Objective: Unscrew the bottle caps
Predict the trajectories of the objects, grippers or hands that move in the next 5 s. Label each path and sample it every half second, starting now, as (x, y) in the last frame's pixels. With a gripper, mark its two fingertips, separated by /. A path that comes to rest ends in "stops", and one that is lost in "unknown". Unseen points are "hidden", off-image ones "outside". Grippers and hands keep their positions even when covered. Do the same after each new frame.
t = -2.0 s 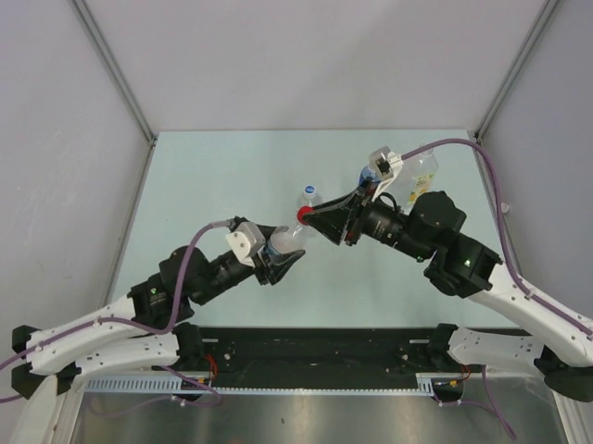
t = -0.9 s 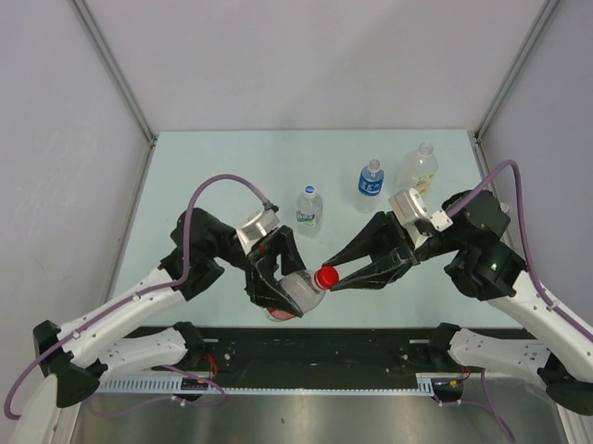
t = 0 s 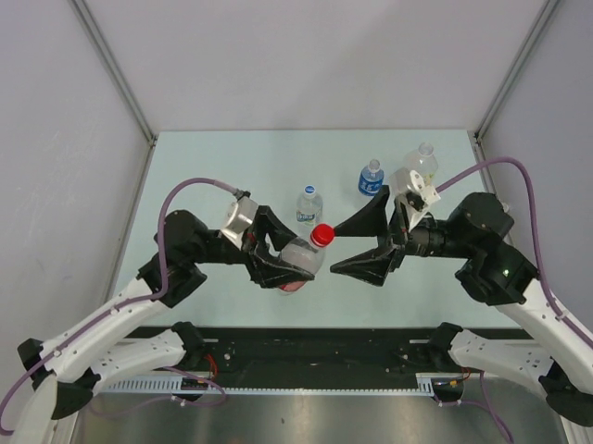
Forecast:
clear bottle with red label: (300, 260) (297, 232) (299, 227) (299, 227) (299, 227) (297, 232) (304, 254) (310, 290) (310, 290) (308, 272) (286, 255)
red bottle cap: (322, 234) (312, 200) (312, 199) (312, 200) (312, 201) (313, 204) (326, 227) (340, 272) (344, 276) (359, 248) hidden
robot's left gripper: (317, 250)/(314, 273) (301, 220)/(313, 238) (294, 217)/(310, 233) (294, 217)/(310, 233) (294, 218)/(311, 234) (295, 218)/(311, 234) (317, 243)/(321, 267) (331, 288)/(316, 308) (329, 293)/(312, 311) (324, 268)/(313, 287) (299, 246)/(301, 267)
robot's right gripper: (331, 264)/(331, 231) (359, 194)/(375, 183) (317, 199)/(338, 193) (306, 197)/(327, 192) (308, 196)/(320, 192) (307, 197)/(315, 195) (317, 229)/(320, 218) (334, 281)/(328, 264) (342, 292)/(335, 275) (356, 264)/(352, 248) (353, 207)/(363, 204)

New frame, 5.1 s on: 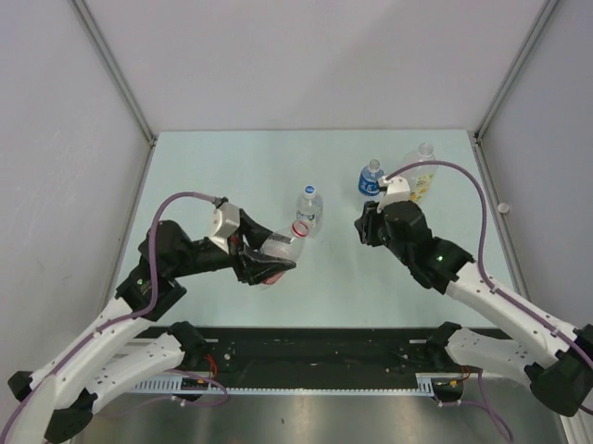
clear bottle with red label: (280, 252) (263, 250) (263, 250) (263, 250) (266, 250) (278, 247) (280, 251) (281, 253) (281, 251) (283, 232) (269, 215)
robot's left gripper: (291, 241)/(295, 262) (271, 240)/(280, 258) (270, 240)/(279, 258) (271, 241)/(280, 259) (273, 241)/(282, 259) (284, 239)/(293, 255) (289, 242)/(296, 259) (289, 244)/(296, 261) (286, 240)/(297, 265) (236, 211)/(263, 240) (178, 211)/(216, 218)
robot's right gripper: (358, 222)/(368, 220) (359, 241)/(369, 241) (358, 244)/(367, 244) (354, 241)/(367, 242) (338, 238)/(358, 236) (327, 219)/(348, 212) (295, 234)/(316, 222) (290, 228)/(305, 219) (292, 224)/(297, 221) (296, 201)/(304, 196) (264, 194)/(273, 188)

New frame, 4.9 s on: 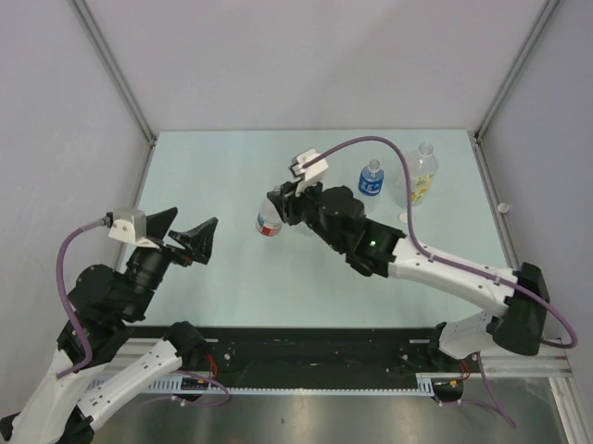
clear bottle with red label: (271, 215) (266, 216) (259, 209) (256, 205) stops
robot's left gripper: (179, 208)/(216, 216) (180, 215)/(217, 220) (184, 219)/(221, 225) (183, 220)/(220, 224) (183, 220)/(220, 225) (184, 220)/(221, 225) (185, 220)/(222, 226) (214, 223)/(247, 234) (221, 224)/(253, 236) stops
robot's right gripper: (272, 192)/(281, 187) (257, 201)/(265, 196) (250, 193)/(258, 188) (246, 189)/(254, 185) (246, 198)/(263, 188) (244, 197)/(264, 186) (241, 196)/(265, 182) (310, 177)/(336, 171) (302, 188)/(325, 182) (302, 191)/(321, 187) (307, 189)/(316, 187)

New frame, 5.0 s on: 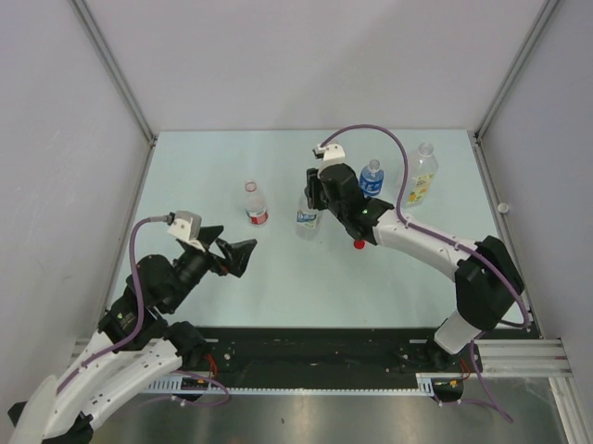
clear bottle with green-blue label and blue-white cap: (309, 213) (309, 220) (309, 228) (309, 237) (301, 243) (296, 245) (296, 244) (293, 240) stops
robot's left gripper: (224, 227)/(255, 239) (255, 215)/(280, 240) (286, 210)/(302, 243) (298, 218)/(309, 252) (302, 224)/(312, 255) (308, 235)/(313, 257) (306, 232)/(313, 252) (296, 226)/(314, 243) (289, 222)/(309, 237) (287, 221)/(308, 236) (286, 224)/(306, 241)
robot's right gripper: (307, 190)/(317, 188) (327, 194)/(334, 188) (335, 219)/(341, 212) (327, 215)/(334, 209) (315, 219)/(321, 212) (313, 221)/(319, 215) (320, 210)/(334, 199) (326, 190)/(343, 189) (309, 199)/(326, 198) (306, 201)/(317, 201) (309, 205)/(312, 204)

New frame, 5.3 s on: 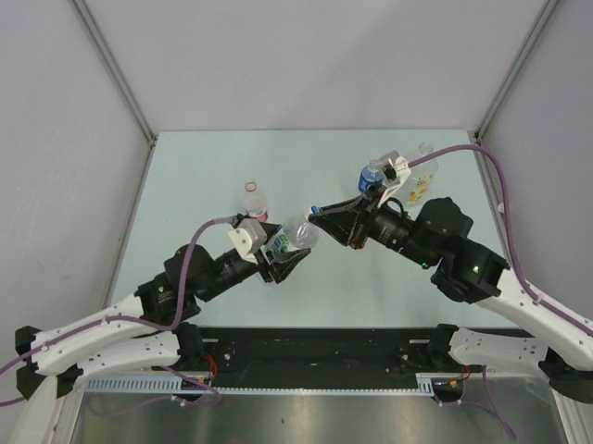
clear bottle with green-blue label and blue-white cap: (288, 241) (296, 261) (301, 283) (304, 279) (305, 253) (293, 228) (286, 222) (285, 221) (286, 221) (290, 228) (296, 240)
robot's left gripper: (295, 228)/(310, 250) (321, 260)/(316, 286) (325, 287)/(309, 310) (326, 285)/(312, 307) (318, 240)/(321, 265) (296, 218)/(312, 237) (282, 209)/(303, 224) (281, 210)/(302, 225) (282, 210)/(303, 226) (282, 211)/(303, 227) (300, 222)/(315, 244)
robot's right gripper: (313, 213)/(317, 211) (321, 251)/(321, 241) (332, 281)/(328, 270) (336, 286)/(327, 262) (338, 239)/(347, 208) (327, 194)/(345, 186) (305, 193)/(326, 189) (297, 189)/(317, 186) (297, 189)/(307, 187) (298, 190)/(305, 189) (308, 208)/(314, 200)

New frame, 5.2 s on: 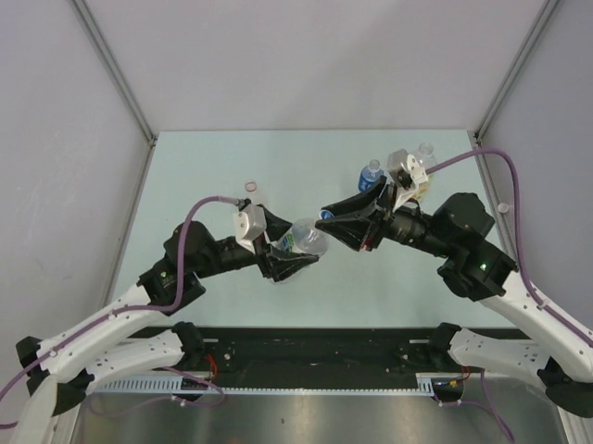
clear bottle with green-blue label and blue-white cap: (298, 244) (306, 270) (307, 286) (309, 261) (301, 234) (291, 223) (288, 220) (289, 220) (289, 219) (295, 232) (301, 248)
robot's left gripper: (312, 232)/(319, 257) (331, 272)/(318, 295) (331, 283)/(314, 304) (332, 254)/(326, 278) (311, 221)/(322, 245) (290, 207)/(309, 224) (288, 208)/(308, 225) (289, 209)/(309, 226) (288, 209)/(307, 225) (295, 215)/(311, 235) (322, 242)/(319, 269)
robot's right gripper: (315, 221)/(318, 211) (331, 270)/(327, 255) (336, 285)/(329, 269) (335, 261)/(332, 223) (326, 196)/(342, 185) (305, 198)/(326, 191) (303, 188)/(321, 184) (304, 187)/(312, 184) (302, 188)/(309, 185) (302, 199)/(309, 192) (314, 237)/(314, 223)

